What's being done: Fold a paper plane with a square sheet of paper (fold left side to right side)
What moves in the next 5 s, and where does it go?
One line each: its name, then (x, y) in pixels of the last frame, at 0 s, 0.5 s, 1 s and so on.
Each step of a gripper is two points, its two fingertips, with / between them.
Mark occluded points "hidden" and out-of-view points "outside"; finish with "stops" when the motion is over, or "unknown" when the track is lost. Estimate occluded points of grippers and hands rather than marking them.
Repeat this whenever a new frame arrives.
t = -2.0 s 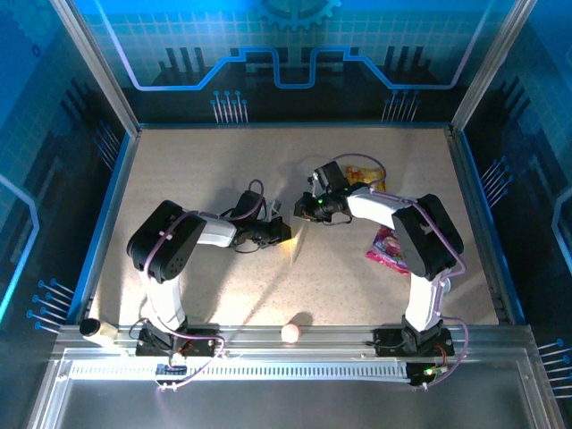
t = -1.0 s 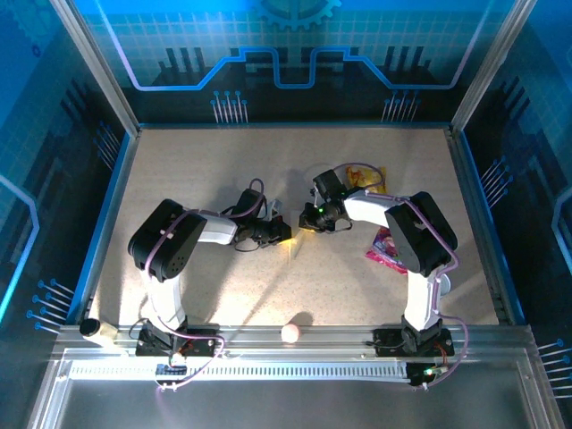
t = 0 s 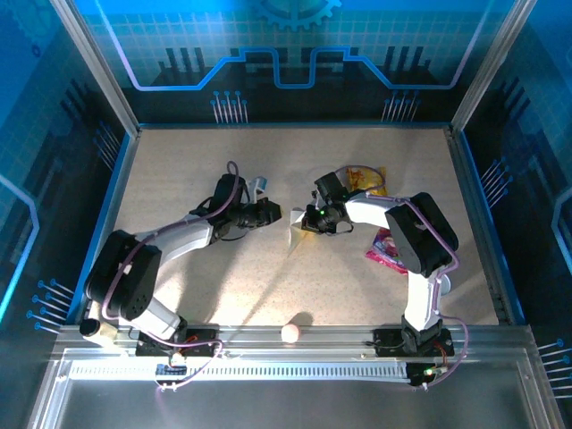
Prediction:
robot's left gripper: (282, 214)/(283, 213) (298, 235)/(299, 234) (296, 245)/(296, 245) (294, 249)/(294, 249) (294, 250)/(294, 250) (295, 250)/(295, 250) (295, 250)/(296, 249) (295, 250)/(296, 250) (296, 248)/(296, 248) stops
robot's right gripper: (304, 230)/(305, 230) (304, 230)/(305, 230) (304, 230)/(305, 230) (304, 230)/(305, 230) (303, 225)/(304, 225) (303, 231)/(303, 231) (300, 237)/(301, 237) (301, 236)/(302, 237) (304, 232)/(304, 232) (309, 224)/(310, 224) (317, 212)/(318, 213)

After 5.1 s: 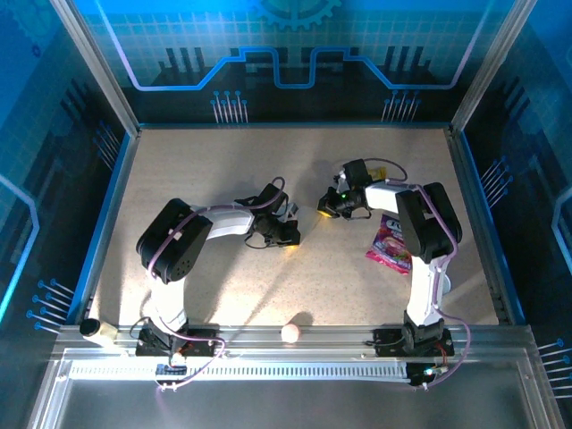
robot's left gripper: (297, 245)/(297, 245) (297, 245)/(298, 245) (297, 245)/(298, 245) (297, 245)/(297, 245) (297, 237)/(298, 237) (297, 250)/(297, 250) (296, 255)/(296, 254) (295, 255)/(296, 255) (295, 257)/(296, 256) (294, 259)/(294, 259) (289, 263)/(289, 263)
robot's right gripper: (318, 211)/(319, 211) (328, 203)/(329, 204) (307, 226)/(308, 227) (303, 233)/(304, 233) stops

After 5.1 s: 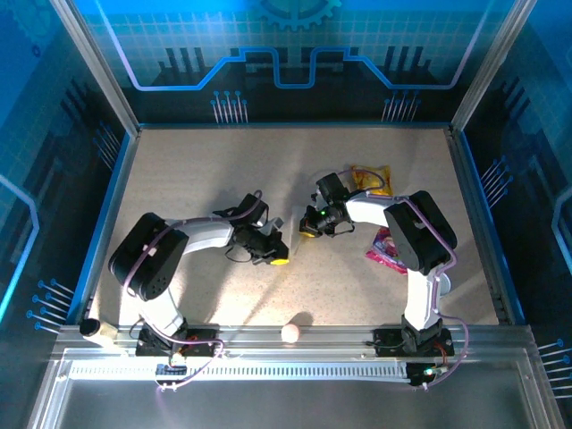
robot's left gripper: (288, 261)/(289, 260) (293, 254)/(294, 254) (294, 255)/(294, 255) (294, 255)/(295, 255) (305, 237)/(306, 237) (304, 240)/(305, 239) (305, 237)/(306, 237) (301, 242)/(302, 242) (297, 250)/(297, 250) (292, 257)/(293, 257) (287, 266)/(288, 265)

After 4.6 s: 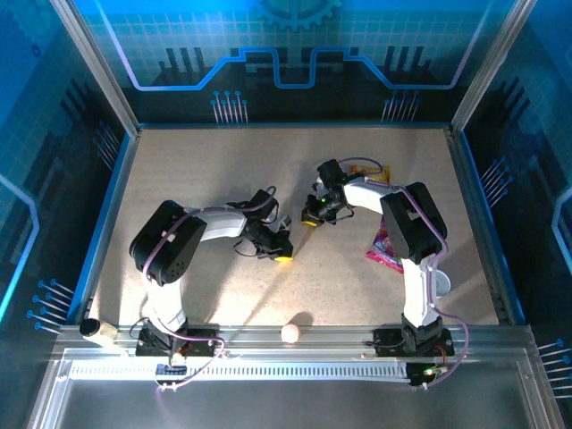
white folded paper plane: (303, 226) (303, 226) (304, 226) (304, 226) (304, 226) (304, 226) (303, 226) (300, 223) (290, 229) (285, 233) (287, 233)
robot's left gripper: (291, 259)/(292, 259) (287, 266)/(287, 266) (278, 243)/(279, 243) (237, 210)/(259, 215) (219, 211)/(248, 226) stops
robot's right gripper: (304, 224)/(304, 224) (304, 223)/(304, 224) (303, 220)/(306, 221) (302, 209)/(322, 211) (304, 226)/(335, 226) (287, 219)/(318, 218) (289, 225)/(310, 225) (308, 228)/(309, 228) (290, 225)/(291, 225) (291, 236)/(293, 236) (293, 234)/(303, 237)

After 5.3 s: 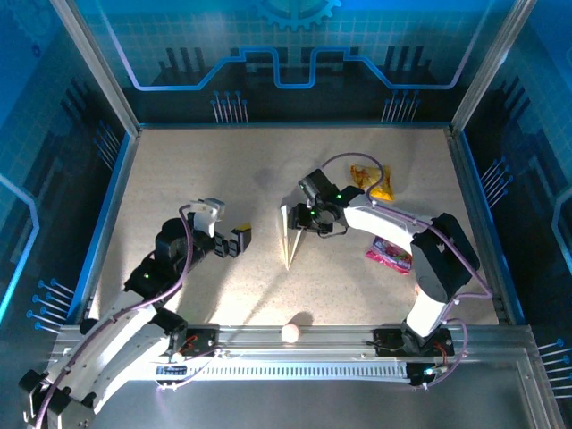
white folded paper plane: (289, 233) (289, 233) (289, 233) (290, 225) (293, 211) (304, 206) (305, 207) (307, 208) stops
robot's left gripper: (219, 211)/(248, 225) (219, 211)/(248, 225) (219, 211)/(248, 225) (219, 211)/(248, 225) (219, 211)/(249, 225) (219, 211)/(249, 225) (219, 211)/(249, 225) (219, 211)/(249, 225) (220, 211)/(249, 225) (220, 211)/(249, 225) (202, 206)/(235, 213)
robot's right gripper: (293, 225)/(308, 227) (282, 238)/(297, 238) (284, 240)/(293, 241) (286, 243)/(287, 243) (293, 220)/(294, 220) (303, 216)/(303, 216) (300, 218)/(308, 218) (302, 218)/(312, 219) (303, 216)/(315, 218) (328, 215)/(361, 218) (394, 209)/(429, 218)

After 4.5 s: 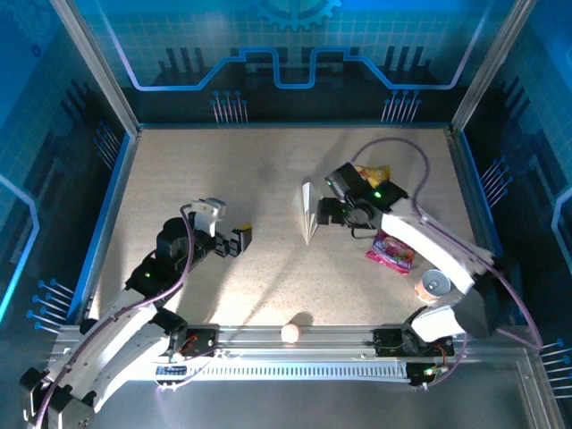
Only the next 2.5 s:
robot's left gripper: (220, 211)/(249, 225) (203, 207)/(236, 215) (174, 220)/(210, 218) (163, 224)/(197, 217) (173, 220)/(205, 216) (187, 203)/(216, 203)
robot's right gripper: (325, 215)/(357, 218) (391, 209)/(427, 218) (400, 216)/(433, 221) (383, 205)/(413, 205) (370, 200)/(399, 196) (370, 200)/(399, 196)

